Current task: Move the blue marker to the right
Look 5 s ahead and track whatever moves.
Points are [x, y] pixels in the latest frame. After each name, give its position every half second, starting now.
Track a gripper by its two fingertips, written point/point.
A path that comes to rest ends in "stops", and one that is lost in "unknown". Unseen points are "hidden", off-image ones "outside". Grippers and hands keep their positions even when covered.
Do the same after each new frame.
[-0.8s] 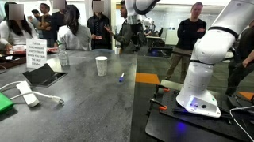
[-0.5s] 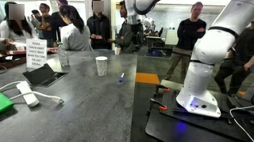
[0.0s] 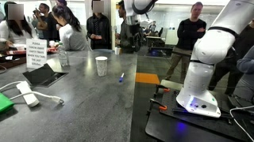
blue-capped marker: [122, 77] [122, 77] [122, 77] [122, 77] [122, 77] [122, 77] [123, 77] [124, 77] [125, 74] [126, 71] [126, 68]
gripper: [139, 46]/[135, 50] [130, 55]/[121, 58] [123, 66]/[112, 67] [122, 68]/[112, 68] [125, 71]/[114, 70] [126, 73]/[117, 73] [125, 76]/[122, 76] [125, 76]/[123, 76] [125, 70]/[123, 70] [126, 68]/[124, 69] [125, 65]/[124, 66]

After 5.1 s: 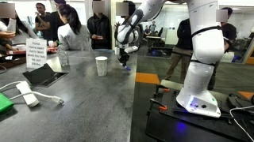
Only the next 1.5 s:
gripper: [125, 66]/[124, 66] [124, 67]/[123, 68] [124, 64]/[120, 66] [122, 53]/[116, 56]

